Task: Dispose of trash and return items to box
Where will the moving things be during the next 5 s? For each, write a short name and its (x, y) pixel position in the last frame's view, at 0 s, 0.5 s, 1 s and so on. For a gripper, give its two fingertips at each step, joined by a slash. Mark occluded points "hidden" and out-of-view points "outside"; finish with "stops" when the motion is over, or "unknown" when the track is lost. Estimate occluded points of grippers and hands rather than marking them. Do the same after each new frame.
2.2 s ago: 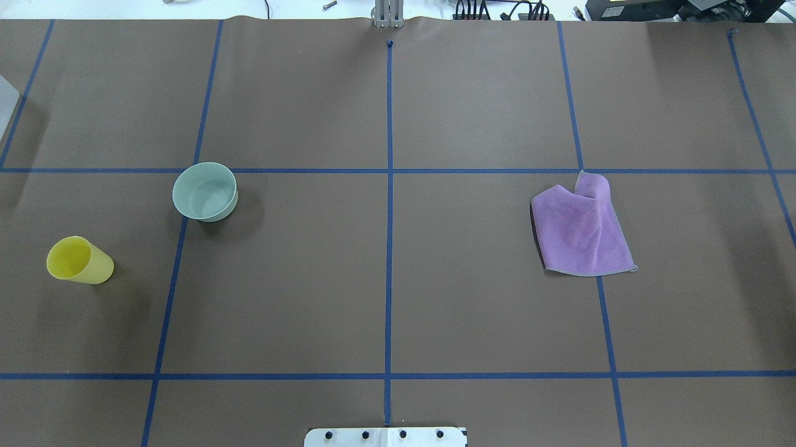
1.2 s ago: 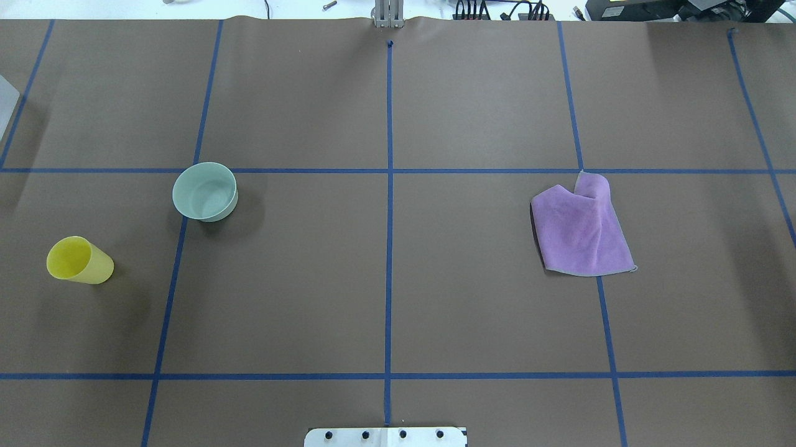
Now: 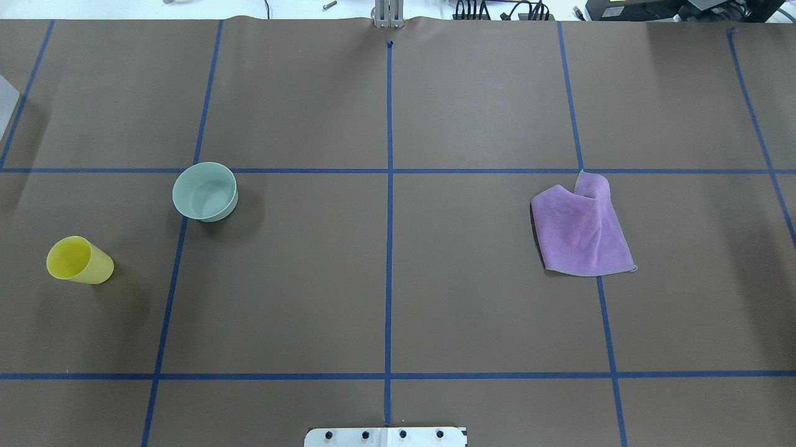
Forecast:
yellow cup: (80, 261) (80, 261) (80, 261) (80, 261) (80, 261) (81, 262) (82, 263) (66, 256) (37, 235) hidden hidden
robot's left gripper: outside outside outside (11, 224)/(57, 213) (24, 248)/(71, 238) (31, 266)/(77, 258) (55, 271)/(72, 268) (46, 266)/(48, 266) (3, 227)/(4, 227) outside outside

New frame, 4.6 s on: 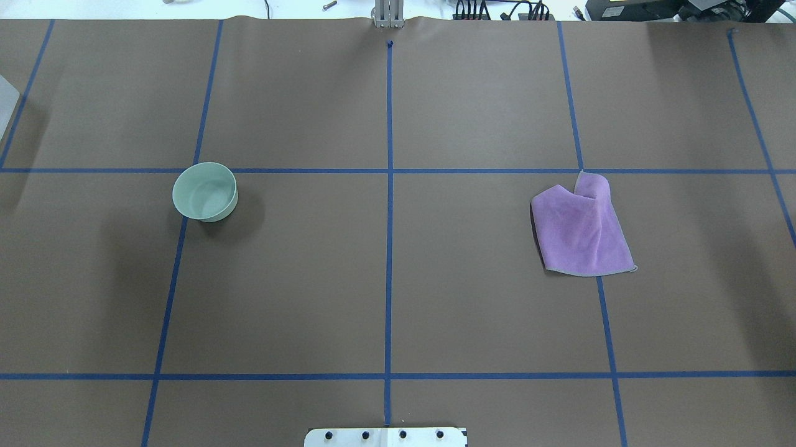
robot's left gripper: outside outside outside outside outside outside outside outside outside outside/(39, 24) (11, 63)/(59, 41)
robot's right gripper: outside outside outside outside outside outside outside outside (770, 167)/outside (624, 185)/(672, 188) (574, 204)/(617, 206)

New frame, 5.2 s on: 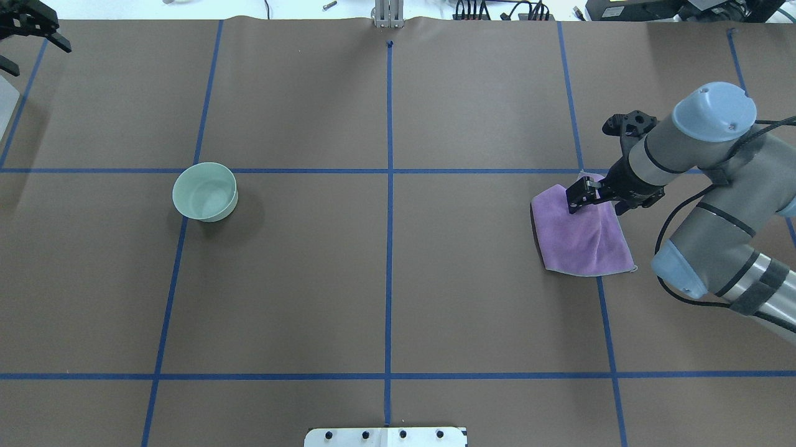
pale green bowl: (205, 191) (205, 191) (205, 191) (205, 191) (205, 191) (205, 191) (205, 185) (157, 141) (129, 115) hidden hidden
purple cloth: (582, 228) (581, 224) (591, 203) (667, 144) (749, 134) (789, 149) hidden hidden hidden hidden hidden
robot's left gripper: (17, 70)/(65, 49) (48, 91)/(96, 73) (109, 134)/(154, 121) (134, 168)/(177, 156) (148, 189)/(190, 178) (170, 195)/(189, 190) (181, 193)/(182, 193) (144, 154)/(146, 153) (54, 101)/(55, 101) outside outside
robot's right gripper: (568, 208)/(609, 209) (567, 207)/(582, 208) (611, 161)/(613, 162) (678, 121)/(680, 122) (761, 107)/(764, 108) outside outside outside outside outside outside

